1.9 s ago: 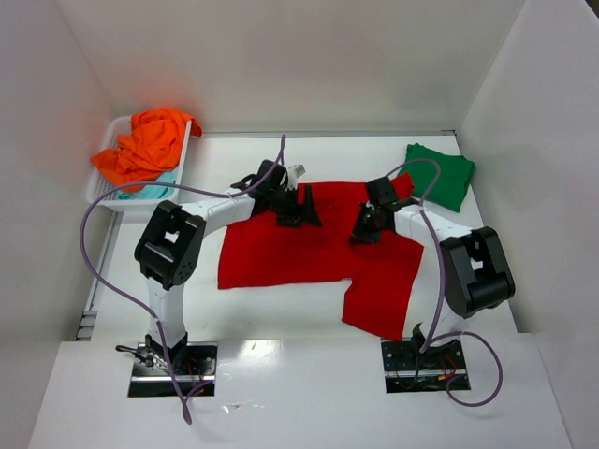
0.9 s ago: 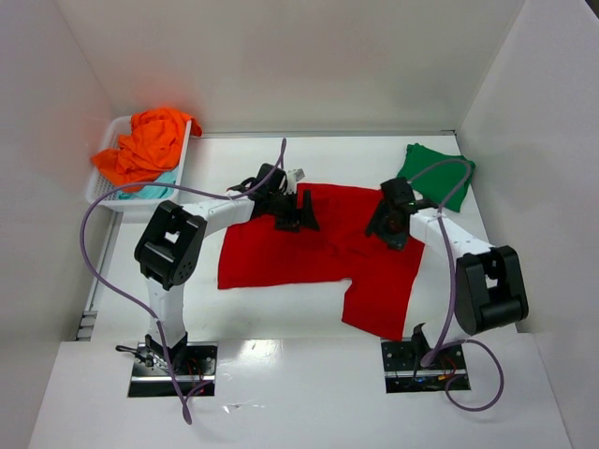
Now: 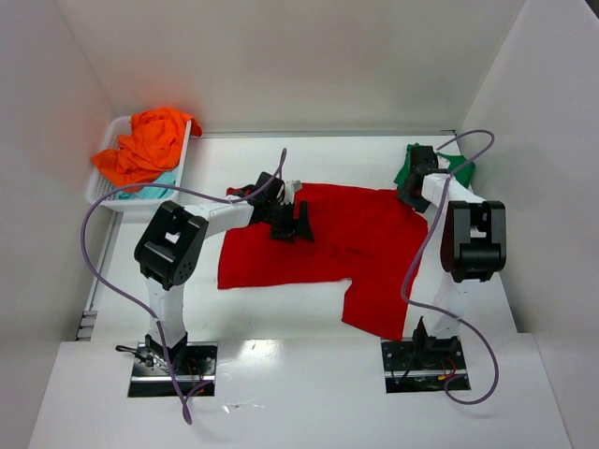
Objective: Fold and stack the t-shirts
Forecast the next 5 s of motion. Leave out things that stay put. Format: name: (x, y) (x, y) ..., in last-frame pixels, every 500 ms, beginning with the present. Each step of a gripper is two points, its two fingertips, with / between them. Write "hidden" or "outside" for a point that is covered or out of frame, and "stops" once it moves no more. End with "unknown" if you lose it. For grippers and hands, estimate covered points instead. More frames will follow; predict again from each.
left gripper: (293, 241)/(314, 241) (293, 244)/(310, 244) (293, 245)/(310, 244) (293, 246)/(310, 246) (288, 250)/(305, 250) stops
right gripper: (397, 197)/(416, 211) (398, 192)/(410, 201) (409, 176)/(417, 183) (398, 179)/(418, 192) (394, 202)/(417, 218) (393, 210)/(411, 221) (397, 206)/(410, 216) (393, 205)/(414, 218) (379, 231)/(396, 241) (373, 249)/(388, 257) (377, 254)/(391, 264)

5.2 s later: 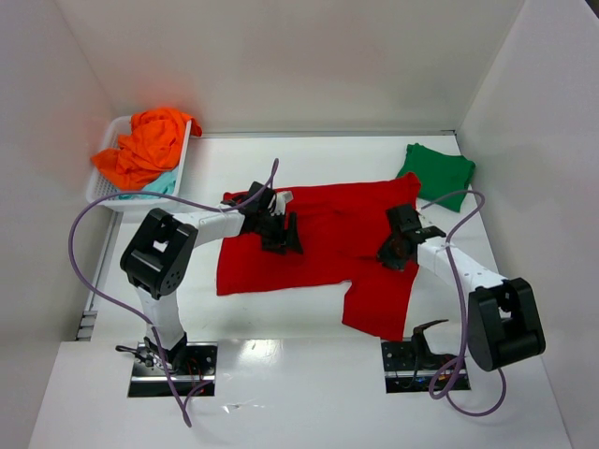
right gripper: (377, 258)/(390, 268) (374, 255)/(389, 268) (371, 255)/(387, 268) (367, 247)/(384, 260) (365, 246)/(381, 258) (362, 244)/(379, 256) (360, 241)/(377, 253) (362, 241)/(377, 253) (365, 241)/(380, 252) (368, 241)/(383, 252) (384, 248)/(400, 261)

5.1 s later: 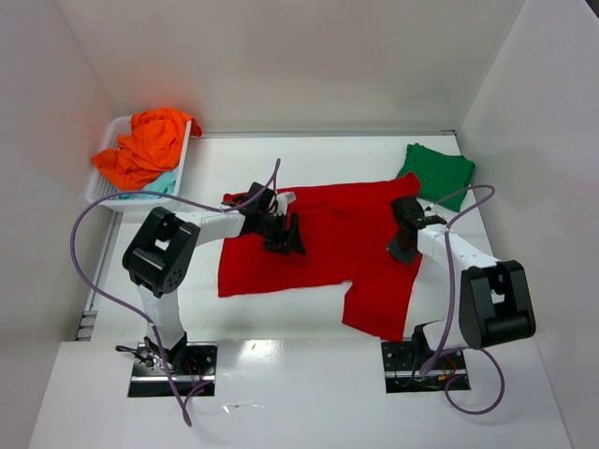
red t-shirt: (331, 246) (331, 246) (331, 246) (331, 246) (331, 246) (331, 246) (331, 246) (329, 245) (321, 241) (307, 235) (299, 232)
left gripper: (288, 254)/(305, 254) (280, 248)/(300, 247) (265, 245)/(286, 242) (249, 255)/(270, 248) (247, 254)/(267, 246) (246, 236)/(261, 229) (246, 208)/(255, 204) (241, 201)/(248, 196) (232, 188)/(239, 182) (221, 181)/(228, 175) (212, 174)/(223, 168)
right gripper: (387, 249)/(402, 262) (380, 244)/(411, 272) (380, 244)/(414, 280) (383, 250)/(413, 288) (386, 256)/(409, 296) (389, 244)/(408, 277) (394, 218)/(408, 238) (394, 212)/(406, 230) (394, 212)/(406, 230) (392, 214)/(406, 232) (377, 231)/(397, 249)

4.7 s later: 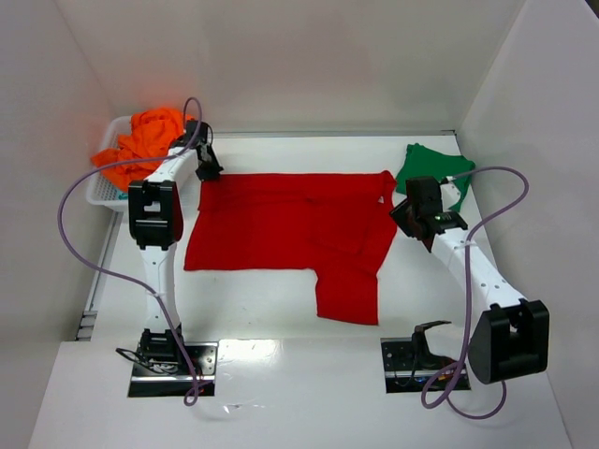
red t-shirt: (299, 232) (299, 232) (299, 232) (299, 232) (299, 231) (298, 230) (298, 228) (298, 227) (298, 227) (300, 220) (301, 219)
left gripper: (214, 178)/(221, 172) (210, 172)/(224, 165) (207, 170)/(226, 163) (201, 190)/(220, 182) (196, 211)/(214, 200) (187, 243)/(206, 222) (181, 265)/(198, 238) (181, 277)/(196, 251) (185, 272)/(194, 256) (182, 249)/(187, 240) (182, 223)/(188, 215)
right gripper: (390, 215)/(406, 234) (365, 245)/(388, 262) (343, 275)/(374, 290) (347, 281)/(369, 293) (351, 287)/(364, 296) (353, 284)/(363, 292) (361, 271)/(370, 279) (363, 265)/(373, 274) (363, 266)/(373, 274) (371, 250)/(380, 259) (371, 217)/(385, 231)

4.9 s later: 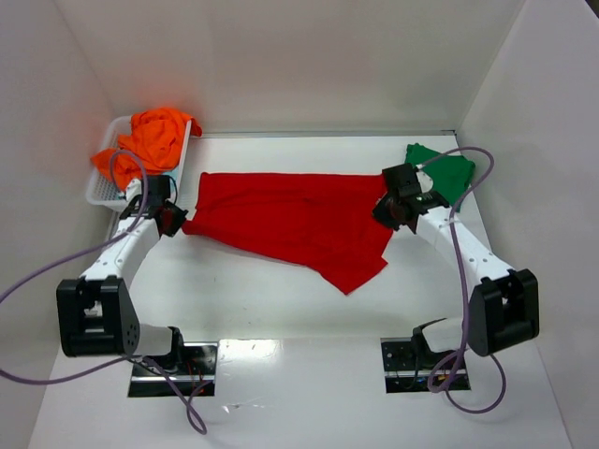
red t-shirt: (301, 219) (301, 220) (301, 220) (301, 220) (301, 220) (301, 220) (301, 220) (299, 215) (296, 206) (295, 203) (294, 202)
left gripper: (182, 224)/(187, 215) (186, 218)/(192, 210) (187, 219)/(193, 211) (188, 219)/(194, 212) (189, 220)/(195, 212) (189, 220)/(195, 212) (190, 220)/(195, 213) (189, 216)/(194, 209) (188, 197)/(192, 191) (191, 190)/(196, 184) (197, 190)/(202, 184)
right gripper: (373, 214)/(385, 226) (363, 238)/(389, 261) (369, 252)/(394, 280) (376, 253)/(400, 279) (383, 251)/(405, 274) (377, 253)/(393, 270) (381, 251)/(392, 265) (383, 230)/(392, 241) (387, 198)/(395, 208) (382, 173)/(390, 181) (375, 163)/(383, 171)

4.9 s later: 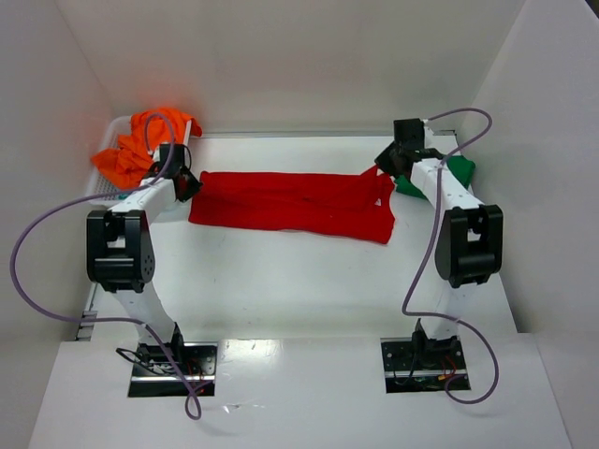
left gripper: (197, 191)/(201, 184) (197, 188)/(203, 182) (198, 185)/(205, 179) (199, 183)/(207, 176) (215, 177)/(230, 170) (245, 202)/(264, 197) (252, 211)/(271, 208) stops
right gripper: (375, 163)/(383, 171) (373, 162)/(382, 171) (371, 162)/(381, 171) (368, 162)/(380, 171) (367, 167)/(385, 181) (354, 191)/(375, 203) (352, 202)/(371, 211) (353, 202)/(368, 208) (351, 186)/(364, 193) (351, 183)/(364, 191) (353, 192)/(368, 202)

